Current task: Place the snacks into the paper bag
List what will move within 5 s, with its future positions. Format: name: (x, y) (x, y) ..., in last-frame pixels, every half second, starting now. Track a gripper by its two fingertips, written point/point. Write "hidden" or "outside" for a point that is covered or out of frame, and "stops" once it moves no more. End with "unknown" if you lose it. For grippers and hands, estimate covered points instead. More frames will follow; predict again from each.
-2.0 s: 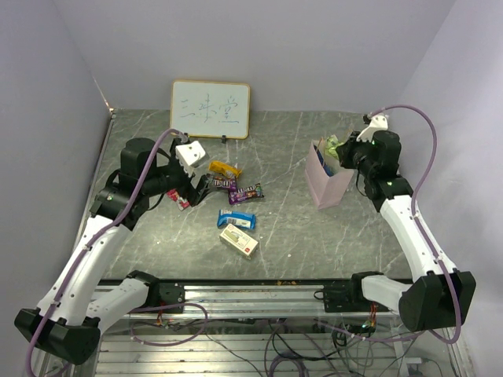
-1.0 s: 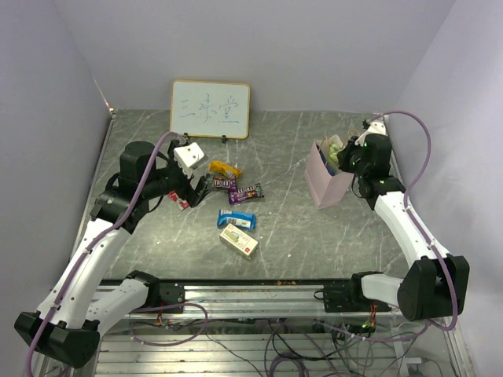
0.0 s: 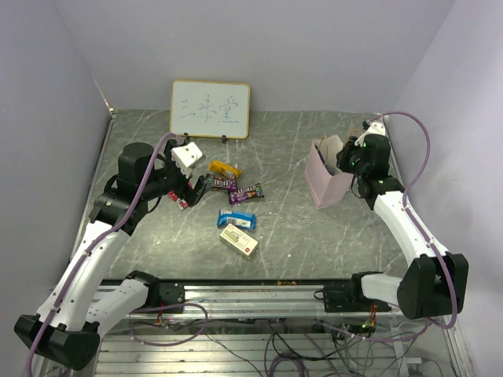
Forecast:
red snack packet: (182, 194) (182, 194) (182, 194) (182, 194) (182, 194) (183, 195) (184, 195) (185, 192) (185, 188) (199, 172) (226, 164)
robot's left gripper: (193, 161)/(212, 185) (182, 161)/(203, 181) (178, 167)/(198, 183) (163, 175)/(182, 184) (166, 185)/(183, 192) (167, 189)/(183, 196) (172, 191)/(180, 195) (176, 193)/(176, 193) (174, 187)/(174, 187) (190, 171)/(190, 171) (215, 156)/(215, 156)
robot's right gripper: (339, 154)/(343, 155) (337, 138)/(344, 137) (325, 150)/(335, 146) (322, 155)/(331, 149) (321, 158)/(331, 152) (321, 159)/(331, 152) (321, 159)/(331, 153) (321, 159)/(331, 153) (317, 161)/(327, 154) (280, 163)/(285, 151) (250, 162)/(255, 153)

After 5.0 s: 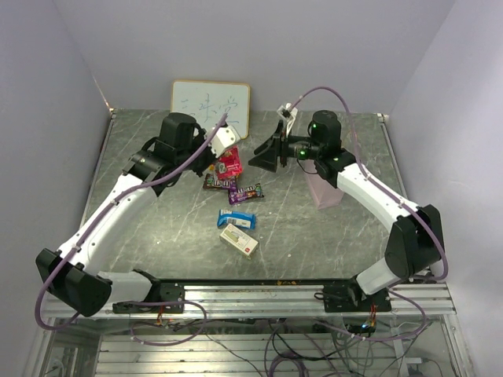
red snack packet: (228, 163) (231, 163) (231, 164) (233, 165) (241, 161) (277, 135) (329, 131) (341, 144) (341, 152) (341, 158) (338, 163)
robot's left gripper: (216, 156)/(216, 156) (219, 155)/(219, 155) (219, 157)/(219, 157) (219, 158)/(219, 158) (218, 157)/(220, 161) (194, 142)/(211, 161) (184, 143)/(205, 160) (178, 146)/(201, 164) stops
robot's right gripper: (248, 162)/(253, 152) (233, 161)/(236, 153) (230, 157)/(233, 152) (230, 152)/(231, 150) (236, 150)/(237, 149) (278, 128)/(280, 126) (339, 117)/(343, 115) (336, 137)/(339, 135) (336, 144)/(339, 142) (335, 151)/(338, 149) (333, 156)/(339, 153)

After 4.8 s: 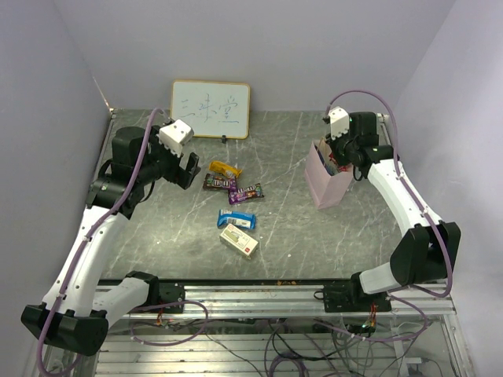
blue snack packet: (237, 219) (237, 219) (237, 219) (237, 219) (237, 219) (237, 219) (237, 220) (236, 219) (236, 205) (236, 186) (237, 191)
robot's left gripper: (177, 150)/(200, 168) (177, 150)/(200, 168) (175, 151)/(199, 167) (185, 159)/(205, 176) (215, 184)/(221, 207) (218, 202)/(217, 224) (227, 206)/(225, 229) (228, 213)/(227, 224) (226, 207)/(226, 212) (225, 187)/(225, 192) (226, 199)/(226, 203)
robot's right gripper: (334, 155)/(337, 153) (331, 156)/(341, 151) (330, 146)/(344, 139) (326, 159)/(341, 149) (322, 167)/(338, 154) (320, 170)/(336, 157) (321, 170)/(336, 156) (320, 170)/(336, 157) (315, 170)/(329, 155) (275, 190)/(277, 168) (247, 206)/(244, 183)

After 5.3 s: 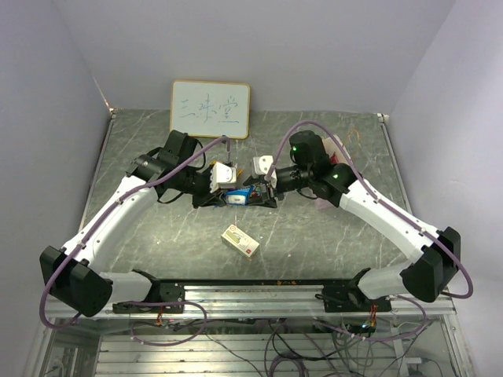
blue snack packet: (237, 196) (238, 196) (251, 185) (289, 160) (325, 144) (349, 135) (341, 146) (337, 153) (336, 157) (334, 160) (333, 162)
robot's left gripper: (226, 200)/(226, 204) (227, 198)/(227, 208) (221, 186)/(224, 208) (190, 160)/(207, 185) (174, 156)/(196, 176) stops
robot's right gripper: (246, 204)/(243, 186) (245, 198)/(245, 196) (263, 187)/(263, 186) (304, 160)/(304, 159) (350, 138)/(351, 138) (353, 139)/(355, 139) (344, 152)/(345, 152) (343, 156)/(344, 156) (342, 159)/(343, 159) (339, 162)/(340, 162) (337, 164)/(338, 164)

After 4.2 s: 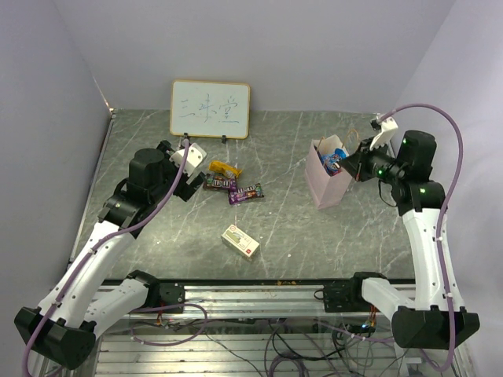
robot's right gripper: (340, 161)/(341, 161) (338, 163)/(339, 163) (336, 166)/(337, 165) (336, 166)/(338, 166) (334, 168)/(337, 168) (334, 162)/(335, 162) (334, 164)/(335, 164) (331, 174)/(336, 174) (333, 169)/(341, 169) (334, 167)/(339, 166) (330, 170)/(333, 169)

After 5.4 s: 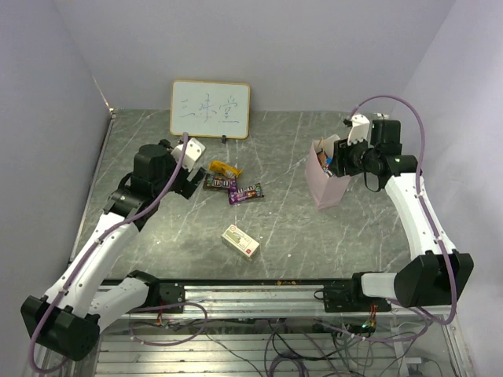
yellow snack packet: (226, 169) (226, 169) (226, 169) (226, 169) (228, 168) (230, 166) (232, 165) (234, 164) (236, 162) (244, 166) (248, 168)
robot's left gripper: (172, 159)/(196, 177) (172, 157)/(195, 172) (192, 156)/(213, 170) (209, 155)/(226, 168) (216, 158)/(226, 174) (219, 166)/(224, 178) (219, 168)/(225, 180) (226, 165)/(232, 175) (228, 162)/(229, 164) (233, 156)/(234, 159) (238, 175)/(238, 177)
robot's right gripper: (329, 167)/(341, 163) (334, 151)/(351, 144) (323, 153)/(339, 144) (320, 154)/(334, 143) (319, 155)/(332, 144) (318, 156)/(332, 145) (318, 156)/(331, 145) (317, 156)/(331, 145) (317, 152)/(330, 140) (279, 165)/(285, 147) (256, 182)/(257, 164)

